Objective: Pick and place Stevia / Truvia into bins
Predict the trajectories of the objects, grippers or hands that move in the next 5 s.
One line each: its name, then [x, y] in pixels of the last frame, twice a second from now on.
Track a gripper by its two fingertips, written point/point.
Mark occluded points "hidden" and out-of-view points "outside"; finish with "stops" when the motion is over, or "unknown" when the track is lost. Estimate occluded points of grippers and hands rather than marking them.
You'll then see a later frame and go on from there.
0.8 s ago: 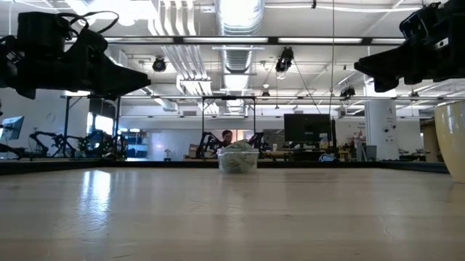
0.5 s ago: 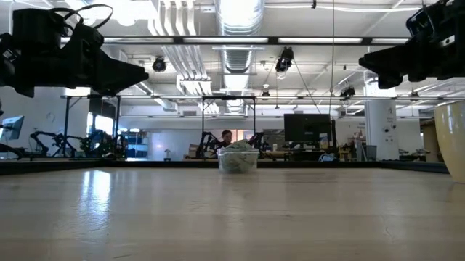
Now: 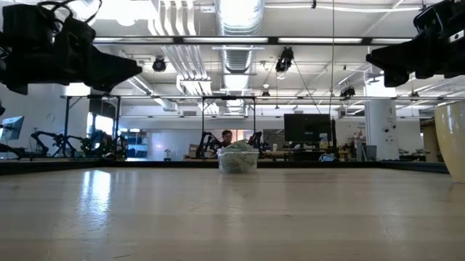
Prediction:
robot's left gripper: [142, 72]/[138, 67] [131, 57]/[124, 50] [125, 45]/[115, 38] [122, 54]/[111, 46] [122, 66]/[113, 57] [121, 77]/[112, 71] [122, 86]/[113, 81] [120, 78]/[110, 71] stops
robot's right gripper: [370, 56]/[366, 59] [370, 56]/[366, 59] [370, 57]/[366, 59] [370, 59]/[367, 62] [370, 59]/[367, 62] [370, 60]/[367, 63] [370, 62]/[366, 65] [370, 62]/[366, 64] [370, 62]/[366, 65] [382, 56]/[377, 60] [375, 63]/[370, 67]

